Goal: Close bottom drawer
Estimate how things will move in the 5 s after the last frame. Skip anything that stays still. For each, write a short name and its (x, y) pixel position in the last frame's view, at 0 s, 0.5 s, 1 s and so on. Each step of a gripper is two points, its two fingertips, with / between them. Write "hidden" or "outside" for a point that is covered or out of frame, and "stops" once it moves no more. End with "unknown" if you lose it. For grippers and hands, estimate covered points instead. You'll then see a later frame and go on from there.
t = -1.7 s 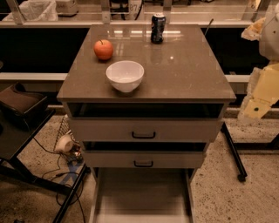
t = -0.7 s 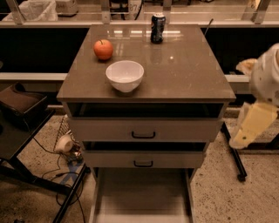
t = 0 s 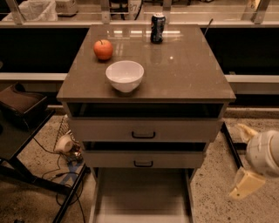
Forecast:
robot gripper with yellow fingers: (237, 125)/(231, 196) (231, 137)/(223, 203) (231, 147)/(224, 209) (235, 157)/(228, 215) (238, 166)/(232, 220) (241, 196)/(238, 221) (241, 215)/(239, 221) (240, 221)/(240, 221) outside outside outside

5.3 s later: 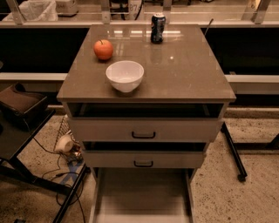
grey drawer with black handle: (143, 197) (143, 197) (143, 197) (143, 197) (143, 197) (143, 197) (143, 196) (142, 194) (142, 192) (142, 189) (143, 187)
robot gripper with yellow fingers: outside outside outside outside outside outside outside outside (163, 221)/(163, 221) (157, 219)/(157, 221) (156, 216)/(156, 221)

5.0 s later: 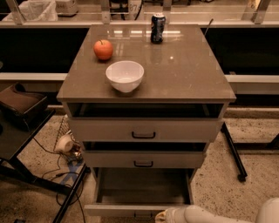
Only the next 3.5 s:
grey drawer with black handle: (143, 187) (143, 182) (143, 182) (143, 176) (143, 173) (143, 173) stops
robot gripper with yellow fingers: (156, 216)/(156, 221) (154, 207)/(154, 212) (153, 207)/(153, 212) (150, 200)/(151, 205) (149, 193)/(149, 197) (147, 188)/(148, 193) (146, 185)/(147, 189) (148, 183)/(149, 187)

